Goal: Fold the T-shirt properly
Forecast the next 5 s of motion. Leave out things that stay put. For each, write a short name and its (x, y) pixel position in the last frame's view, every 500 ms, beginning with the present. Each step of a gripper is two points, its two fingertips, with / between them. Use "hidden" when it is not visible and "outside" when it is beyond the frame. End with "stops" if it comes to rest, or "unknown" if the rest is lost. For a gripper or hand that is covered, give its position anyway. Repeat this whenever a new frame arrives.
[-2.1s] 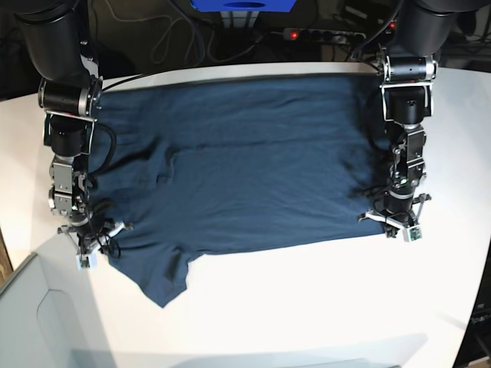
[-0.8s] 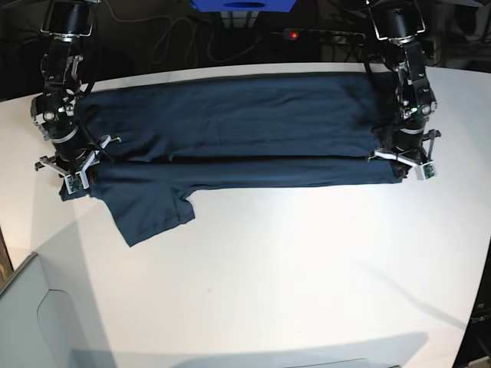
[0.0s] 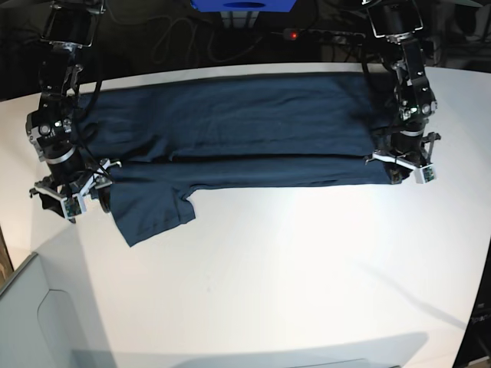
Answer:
dark blue T-shirt: (229, 140) (229, 140) (229, 140) (226, 140) (225, 139) (225, 136) (225, 134) (224, 132) stops
robot's left gripper: (411, 181)/(404, 183) (405, 182)/(404, 182) (406, 182)/(405, 182) (407, 183)/(406, 183) (411, 194)/(410, 194) (412, 189)/(411, 189) (407, 171)/(406, 171) (404, 163)/(403, 163) (415, 162)/(414, 163) (412, 155)/(411, 155) (421, 145)/(403, 151)
robot's right gripper: (97, 217)/(68, 225) (114, 233)/(88, 238) (126, 221)/(101, 226) (118, 225)/(117, 225) (105, 231)/(105, 231) (98, 178)/(97, 179) (100, 159)/(99, 160) (101, 153)/(100, 153) (81, 157)/(80, 157) (88, 145)/(84, 146) (86, 158)/(56, 162)

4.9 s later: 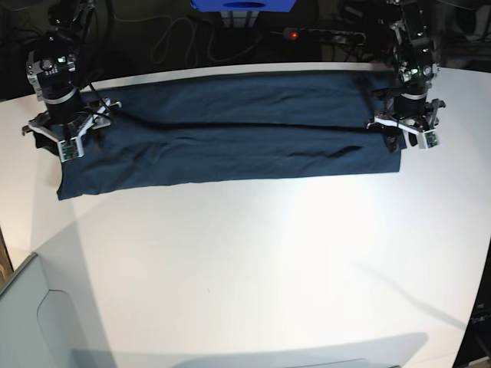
dark blue T-shirt: (224, 130) (224, 130) (224, 130) (224, 130) (221, 130) (212, 130) (191, 132) (180, 132) (177, 133) stops
robot's left gripper: (421, 146)/(403, 152) (424, 147)/(403, 153) (421, 143)/(399, 150) (412, 127)/(391, 135) (402, 131)/(397, 133) (381, 152)/(378, 152) (263, 153)/(260, 152) (220, 155)/(218, 155) (214, 165)/(211, 164) (208, 162)/(189, 155) (254, 167)/(226, 160)
robot's right gripper: (89, 156)/(59, 161) (96, 149)/(69, 152) (83, 158)/(55, 160) (106, 143)/(78, 146) (103, 143)/(76, 146) stops

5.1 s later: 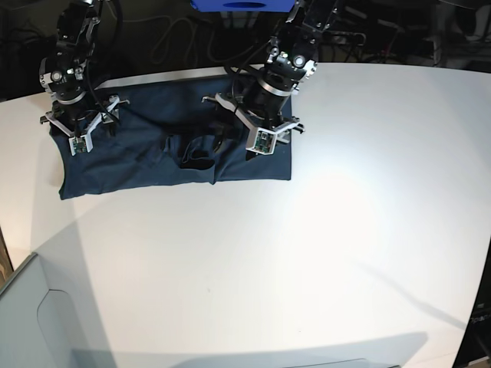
dark blue T-shirt: (175, 133) (175, 133) (175, 133) (175, 133) (176, 133) (176, 133) (176, 133) (176, 133) (177, 133) (179, 132) (187, 130)
robot's left gripper: (256, 164)/(228, 157) (246, 150)/(220, 143) (185, 137)/(162, 119) (294, 172)/(268, 166) (318, 172)/(294, 173) (324, 172)/(300, 173) (324, 171)/(300, 172) (324, 171)/(300, 172) (324, 172)/(299, 173) (336, 167)/(312, 169) (334, 165)/(310, 167)
robot's right gripper: (101, 142)/(74, 146) (104, 147)/(77, 151) (103, 154)/(76, 158) (78, 177)/(44, 176) (75, 160)/(45, 157) (78, 157)/(77, 157) (76, 158)/(72, 158) (73, 158)/(42, 159) (82, 155)/(57, 156) (78, 159)/(75, 159) (79, 163)/(77, 163)

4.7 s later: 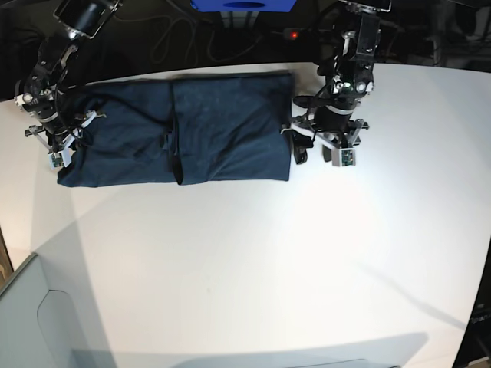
dark blue T-shirt: (179, 130) (193, 130) (210, 130) (226, 130) (239, 130) stops
robot's left gripper: (335, 165)/(311, 168) (334, 164)/(310, 166) (334, 164)/(310, 166) (333, 163)/(309, 165) (335, 163)/(311, 165) (390, 156)/(366, 160) (421, 151)/(397, 158) (420, 150)/(397, 157) (420, 151)/(397, 158) (420, 151)/(397, 158) (415, 161)/(391, 169)
robot's right gripper: (77, 151)/(74, 152) (107, 169)/(104, 170) (212, 172)/(209, 175) (263, 160)/(261, 163) (278, 160)/(276, 162) (270, 152)/(245, 183) (238, 145)/(213, 171) (231, 154)/(230, 154) (278, 110)/(277, 110) (267, 113)/(249, 140) (224, 143)/(224, 144)

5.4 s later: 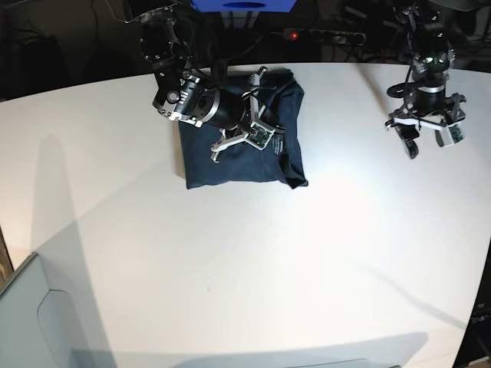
dark blue T-shirt: (239, 128) (241, 129) (242, 129) (241, 129) (240, 129) (240, 129) (240, 129) (240, 129) (215, 136) (186, 144) (185, 144)
robot's left gripper: (449, 146)/(423, 157) (448, 141)/(422, 152) (443, 137)/(418, 147) (407, 153)/(379, 162) (371, 153)/(341, 159) (321, 140)/(288, 144) (310, 134)/(282, 140) (297, 131)/(292, 133) (260, 180)/(256, 179) (187, 199)/(186, 195) (177, 208)/(177, 190)
robot's right gripper: (274, 140)/(273, 141) (277, 123)/(277, 123) (280, 144)/(279, 145) (202, 181)/(195, 187) (179, 190)/(177, 192) (158, 174)/(140, 183) (145, 173)/(127, 183) (127, 181)/(108, 190) (94, 180)/(73, 187) (68, 153)/(48, 157) (72, 150)/(52, 153)

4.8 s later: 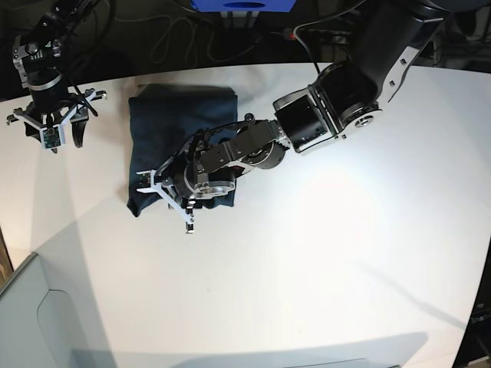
robot's left gripper: (177, 202)/(177, 194) (172, 211)/(172, 193) (280, 281)/(265, 266) (414, 219)/(396, 217) (427, 190)/(409, 189) (439, 156)/(422, 157) (445, 125)/(429, 127) (450, 105)/(435, 108) (452, 85)/(436, 88) (429, 17)/(429, 17) (367, 7)/(367, 7)
robot's right gripper: (70, 150)/(50, 153) (77, 150)/(57, 153) (128, 153)/(127, 153) (160, 126)/(159, 126) (178, 160)/(177, 161) (215, 118)/(214, 118) (204, 195)/(203, 196) (218, 197)/(218, 197) (128, 176)/(127, 176) (90, 85)/(89, 85) (113, 29)/(112, 29)

